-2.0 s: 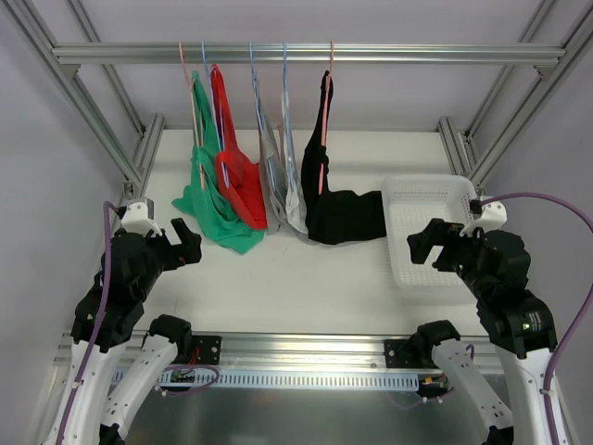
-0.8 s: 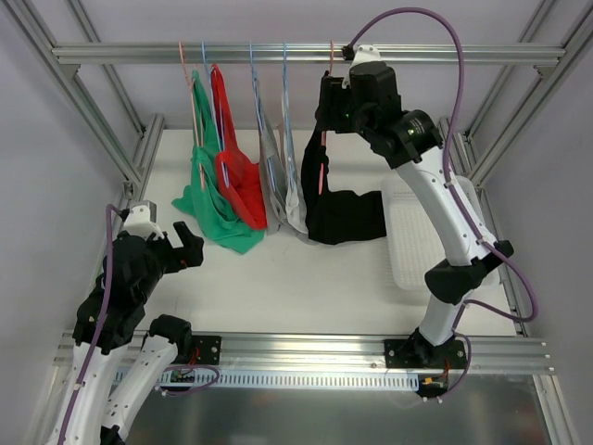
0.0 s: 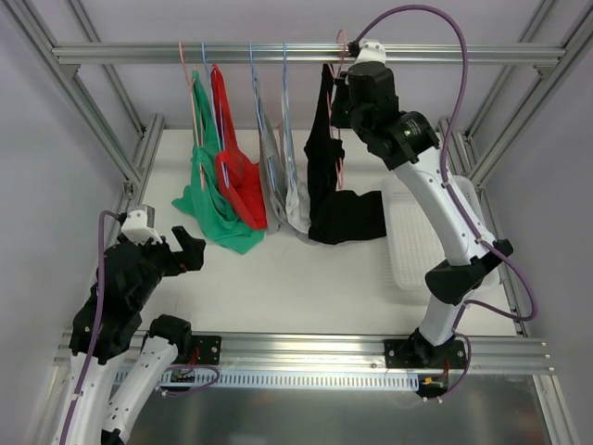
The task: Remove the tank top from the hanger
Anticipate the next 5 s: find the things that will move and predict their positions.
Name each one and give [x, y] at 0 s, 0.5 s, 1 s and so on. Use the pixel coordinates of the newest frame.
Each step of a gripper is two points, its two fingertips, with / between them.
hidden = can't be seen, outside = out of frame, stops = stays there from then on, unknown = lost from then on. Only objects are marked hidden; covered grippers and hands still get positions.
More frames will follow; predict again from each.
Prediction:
black tank top: [337, 191] [345, 197] [374, 234] [378, 249] [381, 258] [372, 290] [365, 293] stops
pink wire hanger: [337, 113] [365, 160] [420, 233] [429, 252] [434, 275] [389, 186] [411, 159] [387, 135] [381, 110] [376, 115] [376, 115]
white tank top: [296, 188] [299, 192] [302, 194] [309, 197] stops
robot's left gripper: [168, 243]/[203, 240] [210, 224]/[235, 240] [329, 178]/[356, 205] [374, 186]/[376, 188] [337, 172]/[338, 172] [347, 269]/[347, 270] [324, 260]/[339, 277] [304, 253]/[324, 278] [296, 261]/[317, 284] [326, 258]/[352, 277] [349, 278]/[355, 283]
robot's right gripper: [336, 105]/[336, 105] [363, 148]/[363, 148] [424, 238]/[424, 238] [432, 256]/[432, 256] [445, 295]/[445, 295] [392, 209]/[392, 209] [415, 187]/[415, 187] [388, 121]/[388, 121] [378, 111]/[378, 111] [382, 131]/[418, 135] [442, 209]/[483, 203]

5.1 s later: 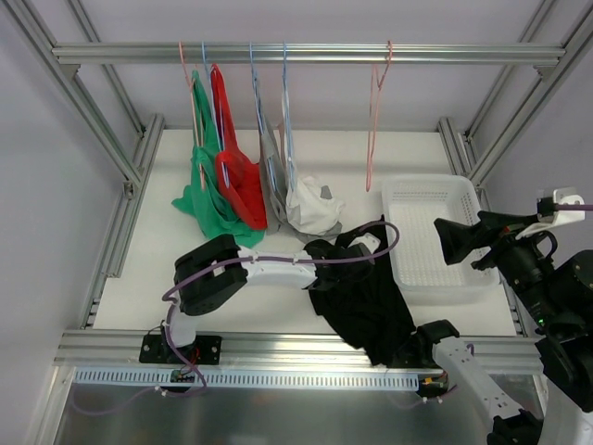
black tank top: [363, 293] [360, 270] [423, 239] [435, 209] [416, 218] stops
blue wire hanger: [287, 118] [287, 118] [287, 118] [287, 118] [287, 118] [287, 118] [285, 118] [281, 118] [284, 118] [287, 117] [291, 131]
robot's left gripper: [348, 281]/[348, 281] [378, 241]/[379, 242] [458, 186]/[459, 188] [462, 156]/[464, 157] [441, 162]/[468, 195] [288, 95]/[335, 107] [289, 115]/[314, 120] [291, 115]/[317, 120] [280, 105]/[307, 111] [290, 113]/[292, 113] [297, 108]/[298, 108]
robot's right gripper: [439, 218]/[481, 211] [461, 224]/[506, 225] [551, 241]/outside [569, 261]/outside [513, 239]/[561, 251] [474, 226]/[519, 233] [456, 225]/[499, 228] [450, 223]/[492, 226] [440, 220]/[482, 221] [437, 221]/[478, 221] [433, 219]/[474, 218]

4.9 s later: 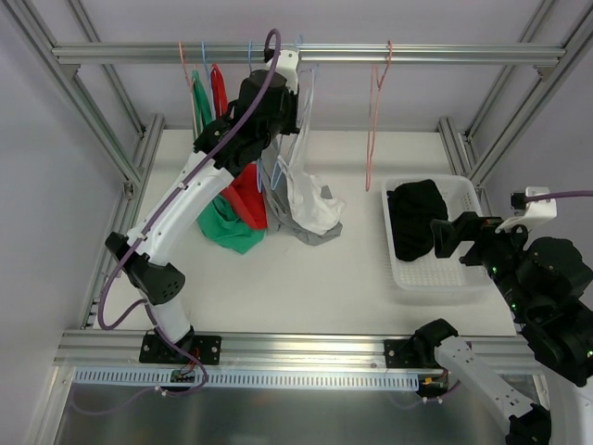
white tank top: [309, 186] [304, 217] [298, 248] [295, 253] [296, 253] [297, 250] [304, 248] [325, 249] [327, 264] [312, 273] [310, 274]
blue wire hanger: [294, 113] [283, 180] [273, 247] [264, 257] [264, 257] [266, 257] [277, 239] [316, 178] [319, 149] [313, 157] [330, 126]
robot's left gripper: [295, 110]/[296, 110] [299, 137]/[300, 137] [266, 249]/[267, 249] [262, 262]/[263, 262] [262, 262]/[263, 262] [265, 264]/[265, 264] [271, 248]/[271, 249] [349, 181]/[349, 182] [315, 177]/[316, 177] [312, 179]/[313, 180] [332, 120]/[333, 120]
robot's right gripper: [434, 219]/[475, 219] [419, 220]/[457, 215] [343, 216]/[358, 204] [309, 224]/[318, 216] [313, 218]/[315, 216] [347, 193]/[347, 193] [362, 203]/[362, 203] [383, 240]/[383, 240] [350, 272]/[350, 272] [341, 278]/[366, 268] [352, 272]/[377, 260]

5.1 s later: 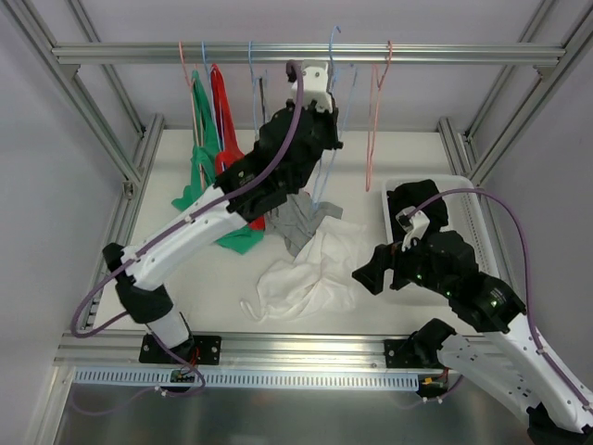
pink wire hanger: [376, 115] [376, 115] [373, 115] [376, 115] [398, 111] [385, 115] [373, 115] [378, 115] [376, 115] [377, 115] [369, 115]
white tank top: [310, 274] [310, 274] [310, 274] [310, 274] [310, 274] [326, 262] [427, 238] [444, 251] [436, 256] [433, 262] [433, 262]
blue wire hanger: [334, 121] [353, 113] [356, 113] [342, 109] [362, 115] [346, 113] [354, 115] [353, 115] [358, 115] [358, 115] [349, 115]
robot's left gripper: [336, 109]/[337, 109] [357, 109]/[357, 109] [360, 112]/[361, 112] [287, 139]/[326, 144] [204, 195]/[243, 195] [196, 218]/[232, 226] [191, 226]/[227, 234] [192, 227]/[227, 236] [183, 193]/[221, 200] [250, 119]/[290, 126] [237, 108]/[270, 113]
robot's right gripper: [354, 273]/[378, 261] [363, 279]/[387, 266] [357, 283]/[381, 271] [337, 282]/[363, 273] [306, 280]/[327, 271] [338, 255]/[338, 255] [456, 215]/[456, 215] [472, 214]/[472, 214] [436, 229]/[472, 240] [419, 218]/[454, 225] [395, 227]/[425, 229]

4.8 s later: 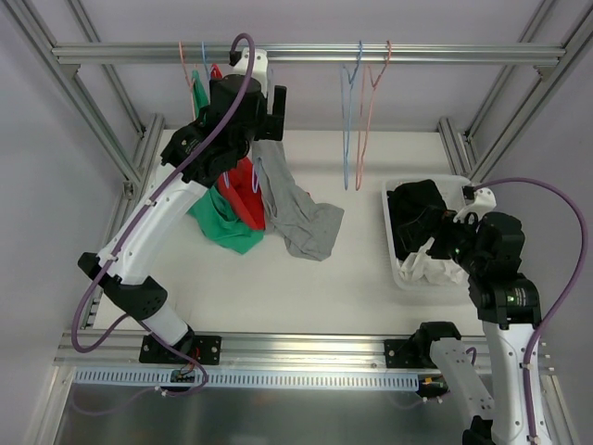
gray tank top: [292, 197] [291, 196] [291, 194] [288, 208] [275, 239] [273, 253] [277, 245] [275, 243] [298, 248] [310, 256] [308, 263]
blue wire hanger: [258, 118] [259, 117] [261, 113] [258, 155] [245, 235] [233, 258] [231, 258] [233, 241] [273, 164] [294, 126] [274, 139]
red tank top: [238, 173] [238, 173] [238, 173] [243, 174] [251, 177] stops
robot's left gripper: [238, 111]/[276, 116] [242, 107]/[253, 108] [258, 105]/[259, 105] [254, 124]/[255, 124] [237, 238]/[237, 238] [227, 260]/[227, 261] [228, 252]/[228, 252] [219, 246]/[219, 246] [279, 166]/[280, 166] [281, 154]/[281, 155] [256, 162]/[257, 162]
robot's right gripper: [400, 228]/[431, 231] [390, 230]/[418, 229] [388, 232]/[415, 230] [377, 232]/[397, 223] [302, 237]/[320, 220] [276, 221]/[276, 221] [320, 199]/[320, 199] [313, 196]/[313, 196] [368, 239]/[368, 239] [330, 254]/[330, 254] [333, 262]/[340, 258]

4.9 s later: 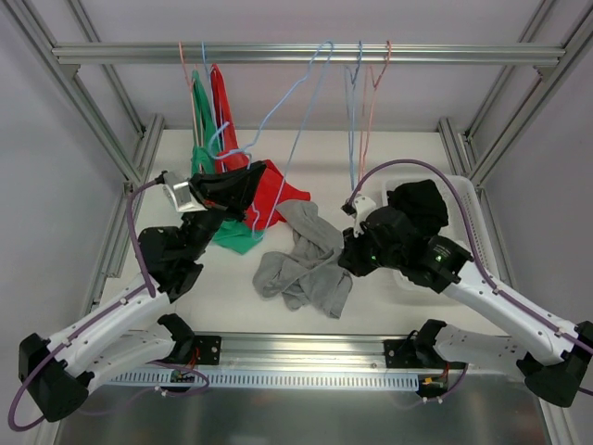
gray tank top: [308, 263] [307, 264] [307, 264] [307, 264] [307, 264] [307, 264] [305, 265] [302, 282] [325, 279] [401, 246] [434, 231]
blue wire hanger: [272, 139] [286, 139] [301, 135] [321, 111] [327, 113] [330, 115] stops
robot's left gripper: [262, 161]/[262, 161] [260, 179]/[261, 179] [303, 124]/[303, 124] [326, 101]/[326, 101] [304, 116]/[330, 119] [195, 174]/[234, 174] [180, 206]/[219, 209] [188, 212]/[226, 220] [175, 225]/[213, 232] [171, 227]/[209, 233] [170, 227]/[208, 233]
robot's right gripper: [339, 262]/[340, 261] [332, 253]/[360, 237] [369, 260]/[394, 239] [362, 269]/[386, 250] [335, 280]/[358, 260] [310, 278]/[331, 256] [312, 270]/[323, 243] [304, 268]/[305, 265] [324, 269]/[325, 269] [427, 234]/[428, 234] [458, 212]/[459, 212]

